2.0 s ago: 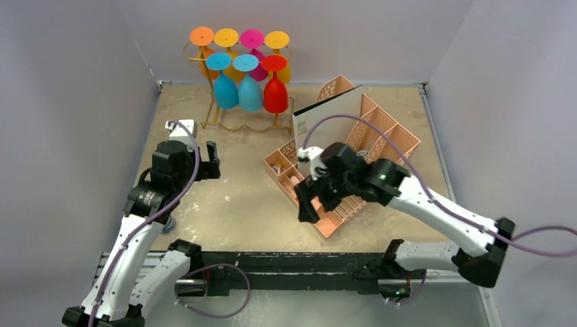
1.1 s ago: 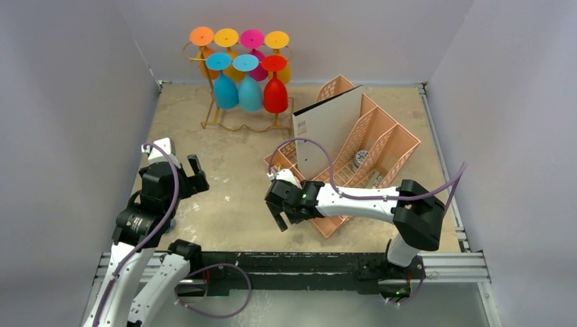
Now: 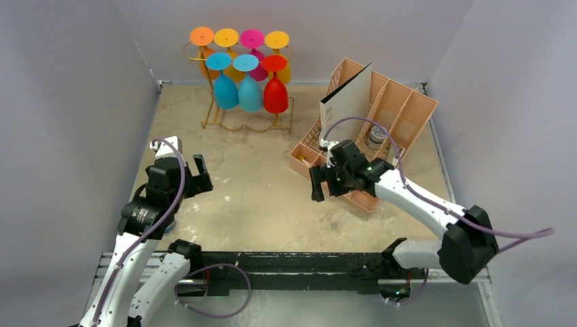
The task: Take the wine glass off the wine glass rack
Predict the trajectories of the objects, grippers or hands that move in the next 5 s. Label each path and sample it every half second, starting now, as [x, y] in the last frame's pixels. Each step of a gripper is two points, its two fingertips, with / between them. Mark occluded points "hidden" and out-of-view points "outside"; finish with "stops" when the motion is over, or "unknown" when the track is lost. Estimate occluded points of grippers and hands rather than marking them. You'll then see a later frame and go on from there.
peach plastic desk organizer: [364, 132] [364, 132] [370, 108] [371, 102] [371, 102] [371, 102] [377, 100] [386, 92] stops
robot's right gripper: [313, 198]/[335, 190] [323, 214]/[347, 212] [337, 171]/[360, 177] [347, 164]/[369, 172] [315, 164]/[338, 166] [280, 147]/[303, 143] [297, 150]/[320, 146] [306, 134]/[329, 132] [314, 138]/[336, 136] [311, 127]/[335, 126] [301, 118]/[322, 115]

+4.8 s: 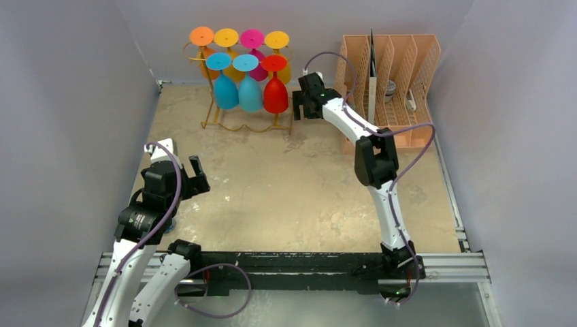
robot's left gripper: [173, 183]/[204, 175] [174, 183]/[205, 176] [175, 183]/[206, 176] [175, 183]/[206, 176] [175, 183]/[206, 176] [175, 183]/[205, 176] [175, 183]/[205, 175] [180, 181]/[210, 176] [183, 179]/[213, 174] [189, 176]/[219, 172] [187, 177]/[217, 173]
robot's right gripper: [302, 117]/[324, 114] [311, 113]/[332, 108] [319, 113]/[341, 109] [324, 114]/[346, 111] [310, 114]/[334, 113] [311, 136]/[335, 137] [309, 144]/[331, 151] [306, 112]/[323, 122] [291, 70]/[305, 81] [286, 57]/[293, 68] [285, 61]/[290, 70]

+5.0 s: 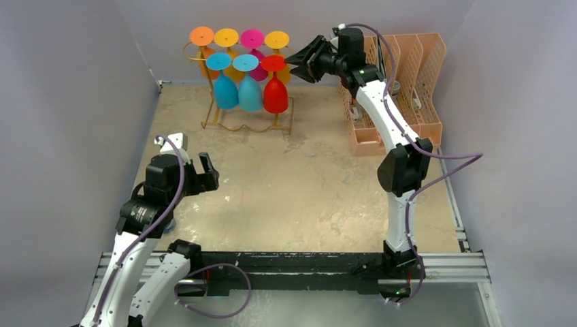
gold wire wine glass rack: [243, 87] [243, 87] [243, 87] [243, 87] [243, 87] [243, 87] [246, 90] [247, 92] [251, 96] stops
red wine glass: [275, 86] [275, 86] [275, 85] [274, 84] [275, 83] [275, 82] [277, 87] [279, 90] [283, 98] stops
robot's right gripper: [285, 61]/[290, 71] [285, 62]/[288, 69] [281, 64]/[283, 68] [281, 65]/[281, 65] [282, 66]/[282, 66] [282, 66]/[282, 66] [282, 71]/[282, 71] [284, 74]/[284, 74] [288, 83]/[288, 83] stops

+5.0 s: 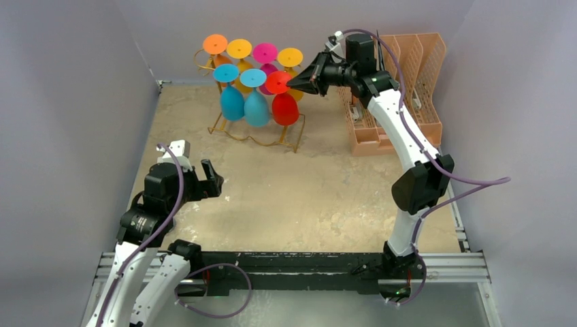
red wine glass: [282, 100] [283, 106] [284, 127] [280, 162] [277, 178] [271, 180] [267, 177] [265, 178] [269, 183] [271, 185] [264, 176]
robot's left gripper: [193, 181]/[222, 178] [194, 180]/[223, 178] [206, 179]/[231, 179] [241, 167]/[253, 169] [257, 188]/[260, 188] [264, 191]/[266, 191] [264, 184]/[265, 184] [266, 186]/[266, 186] stops
robot's right gripper: [287, 85]/[287, 85] [287, 91]/[287, 91] [287, 116]/[287, 116] [282, 160]/[282, 160] [284, 180]/[284, 180] [276, 177]/[276, 177] [274, 176]/[274, 176] [272, 177]/[274, 177] [269, 174]/[269, 174] [270, 174]/[270, 174] [267, 167]/[267, 167]

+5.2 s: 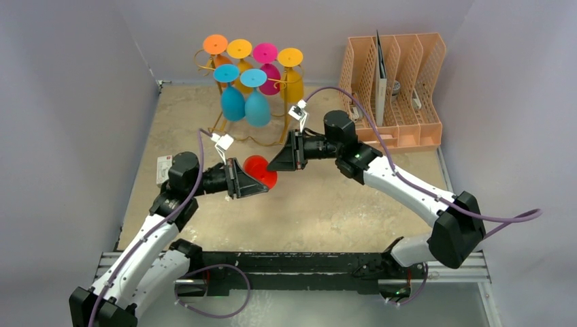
red wine glass: [261, 173] [262, 178] [260, 178] [255, 174] [263, 173] [271, 177] [274, 180] [277, 181] [279, 182] [301, 178] [330, 174]
robot's left gripper: [267, 187]/[268, 188] [266, 190]/[267, 191] [265, 188]/[266, 189] [263, 190]/[263, 190] [263, 202]/[263, 203] [263, 212]/[263, 213] [262, 215]/[261, 216] [261, 217]/[261, 218] [264, 209]/[260, 219] [254, 188]/[259, 211] [224, 171]/[247, 187]
robot's right gripper: [267, 167]/[268, 166] [268, 170]/[268, 170] [268, 170]/[268, 170] [270, 170]/[274, 167] [295, 145]/[302, 149] [288, 143]/[291, 147] [282, 154]/[282, 156] [282, 161]/[282, 162] [282, 163]/[282, 163] [292, 167]/[292, 167] [324, 163]/[324, 163]

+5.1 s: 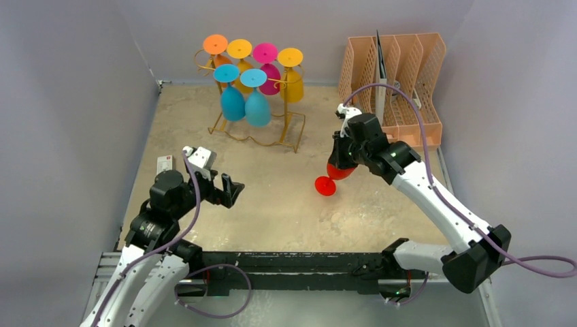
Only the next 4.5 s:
red wine glass: [337, 173] [333, 155] [329, 137] stops
robot's left gripper: [219, 172]/[243, 184] [202, 172]/[230, 179] stops
robot's right gripper: [330, 160]/[330, 160] [331, 146]/[331, 146] [322, 124]/[322, 124] [323, 121]/[323, 121] [322, 122]/[325, 121] [319, 114]/[325, 114] [306, 115]/[316, 117] [254, 110]/[264, 109] [248, 86]/[264, 85] [254, 87]/[269, 87]

